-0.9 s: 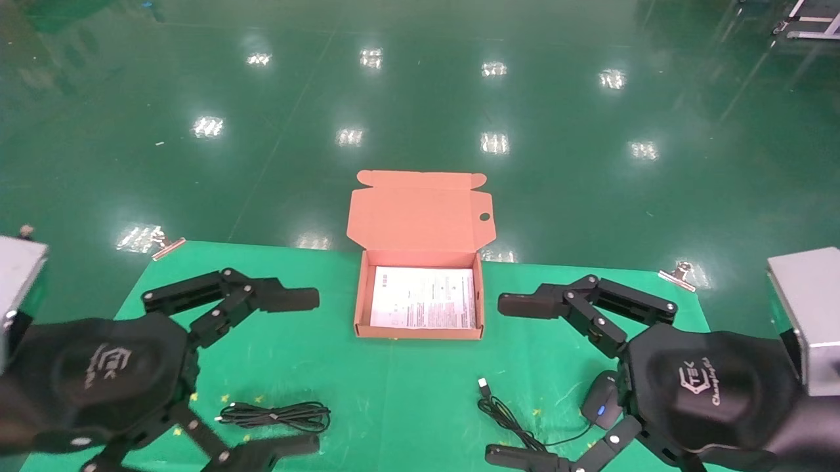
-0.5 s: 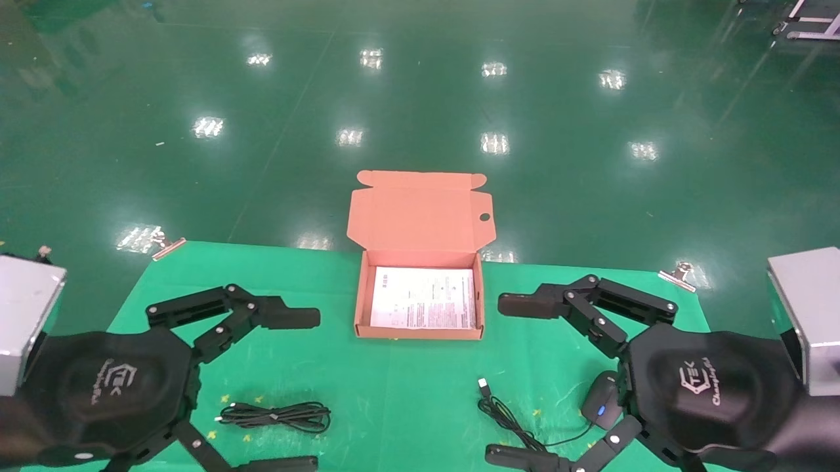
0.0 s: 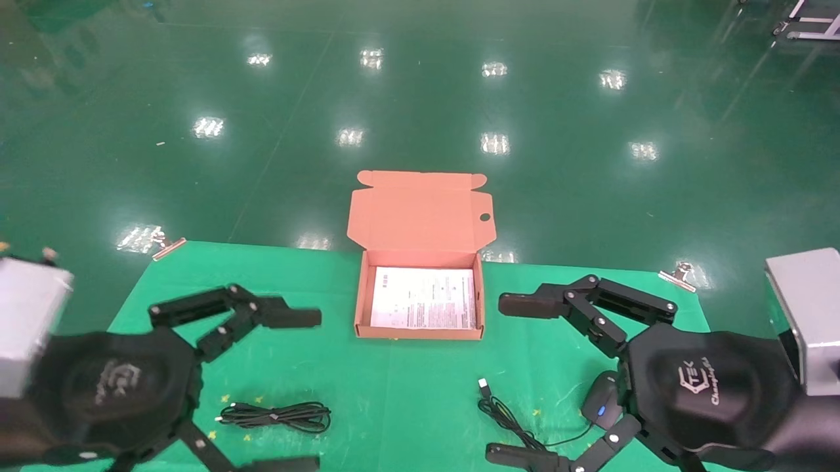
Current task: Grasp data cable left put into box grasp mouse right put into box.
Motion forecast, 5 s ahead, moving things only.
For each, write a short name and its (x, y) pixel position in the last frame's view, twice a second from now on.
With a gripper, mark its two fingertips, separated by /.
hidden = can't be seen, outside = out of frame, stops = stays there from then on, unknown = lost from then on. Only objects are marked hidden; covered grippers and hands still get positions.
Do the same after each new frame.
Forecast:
coiled black data cable: (273, 417) (273, 417) (273, 417) (273, 417) (273, 417) (273, 417) (275, 419) (277, 421) (278, 423) (261, 385) (257, 272)
black wired mouse: (605, 399) (605, 399) (605, 399) (605, 399) (605, 399) (605, 399) (605, 399) (605, 399) (605, 399) (603, 389) (497, 259)
robot's left gripper: (313, 458)/(317, 347) (313, 462)/(320, 382) (278, 451)/(288, 389) (270, 453)/(273, 397) (275, 454)/(273, 402) (278, 451)/(274, 402) (279, 447)/(276, 406) (281, 438)/(279, 417) (281, 429)/(280, 423) (264, 386)/(264, 383) (253, 274)/(253, 271)
robot's right gripper: (511, 453)/(514, 344) outside/(535, 435) outside/(560, 421) (557, 457)/(544, 400) (530, 460)/(526, 406) (527, 463)/(524, 410) (526, 459)/(524, 415) (523, 448)/(522, 426) (522, 440)/(522, 433) (541, 376)/(541, 371) (519, 205)/(520, 200)

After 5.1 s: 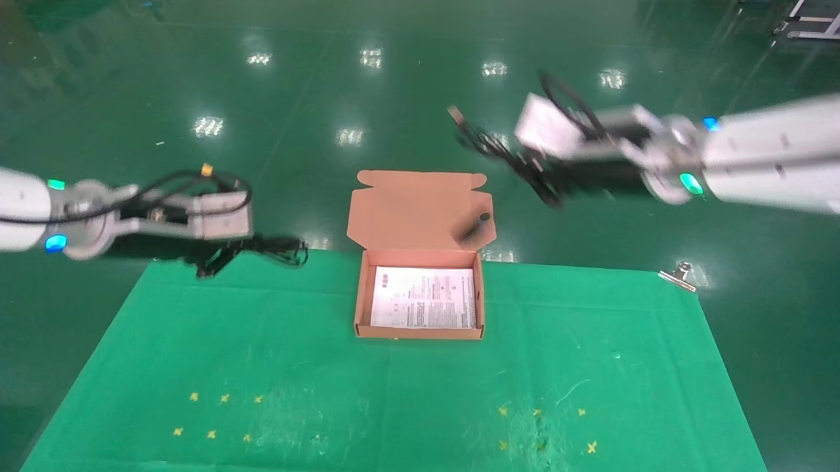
coiled black data cable: (257, 246) (269, 170) (249, 163) (221, 174) (199, 182) (203, 183) (206, 184) (254, 202) (366, 246) (421, 281) (418, 303)
black wired mouse: (471, 227) (442, 194) (422, 217) (404, 254) (391, 284) (398, 290) (404, 296) stops
robot's left gripper: (256, 248)/(256, 246) (265, 165)/(265, 162) (217, 172)/(217, 169) (187, 183)/(186, 181) (186, 184)/(186, 181) (186, 184)/(186, 181) (187, 184)/(187, 182) (264, 204)/(264, 202) (380, 244)/(380, 242) (415, 269)/(415, 267) (413, 265)/(414, 258)
robot's right gripper: (499, 170)/(500, 166) (428, 85)/(430, 79) (413, 125)/(415, 120) (392, 186)/(394, 182) (419, 244)/(420, 240) (418, 266)/(419, 262) (418, 272)/(420, 267) (460, 246)/(467, 230) (533, 232)/(551, 194) (537, 238)/(561, 191) (538, 236)/(562, 187)

